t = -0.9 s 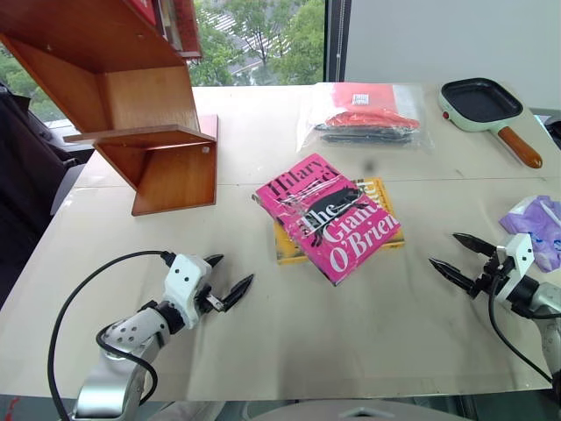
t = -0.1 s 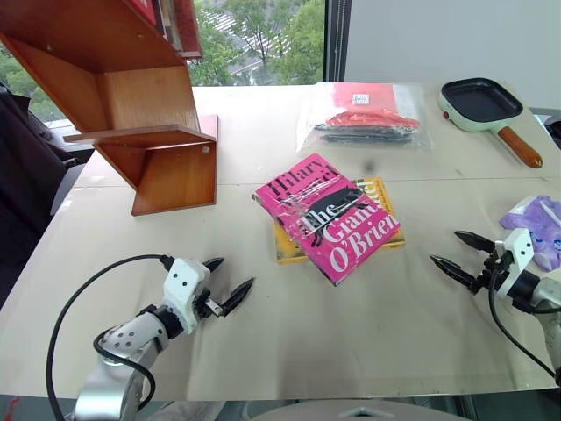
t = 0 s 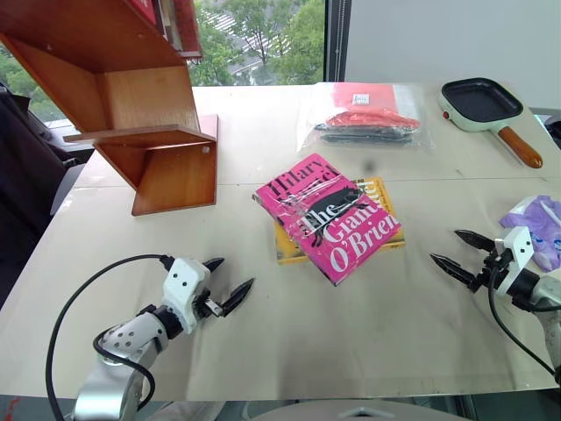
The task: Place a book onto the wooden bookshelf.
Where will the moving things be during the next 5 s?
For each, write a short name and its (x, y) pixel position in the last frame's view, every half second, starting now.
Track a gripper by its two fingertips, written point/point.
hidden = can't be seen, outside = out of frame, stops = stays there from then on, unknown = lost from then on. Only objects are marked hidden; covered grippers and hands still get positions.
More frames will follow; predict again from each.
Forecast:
pink book: (326, 214) (324, 213) (318, 212) (304, 219) (301, 220) (289, 224) (289, 225) (296, 223) (299, 222) (304, 220) (306, 166)
left gripper: (224, 258)/(255, 278) (208, 228)/(230, 265) (202, 232)/(223, 274) (204, 238)/(226, 277) (202, 243)/(224, 282) (202, 246)/(224, 284) (200, 250)/(226, 269) (233, 243)/(247, 240) (268, 242)/(275, 231) (281, 243)/(285, 233) (296, 220)/(300, 213)
right gripper: (454, 231)/(430, 254) (407, 190)/(400, 198) (369, 194)/(368, 198) (337, 205)/(335, 210) (363, 187)/(362, 192) (338, 202)/(337, 206) (374, 186)/(371, 199) (403, 202)/(396, 238) (415, 217)/(408, 268) (416, 218)/(409, 275) (439, 185)/(427, 233)

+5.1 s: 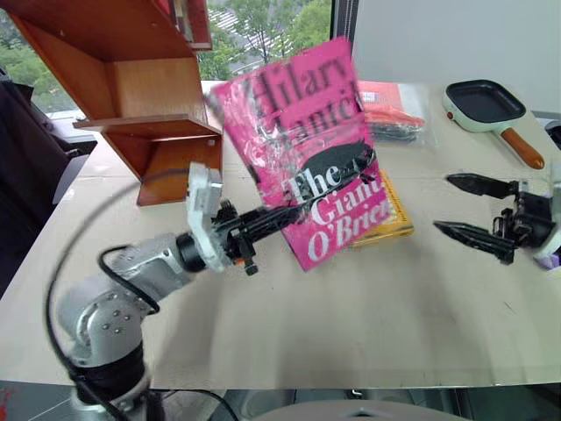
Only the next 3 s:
pink book: (306, 153) (330, 58) (225, 48) (146, 89) (125, 107) (125, 111) (124, 112)
yellow book: (342, 213) (338, 212) (331, 212) (329, 212) (324, 211) stops
left gripper: (300, 214)/(304, 208) (301, 86)/(294, 75) (194, 76)/(190, 61) (119, 106)/(115, 90) (94, 126)/(90, 103) (68, 143)/(60, 98) (39, 146)/(28, 96)
right gripper: (444, 177)/(432, 223) (451, 151)/(450, 190) (425, 128)/(436, 163) (412, 128)/(421, 162) (407, 131)/(414, 171) (410, 122)/(415, 162) (413, 114)/(418, 153)

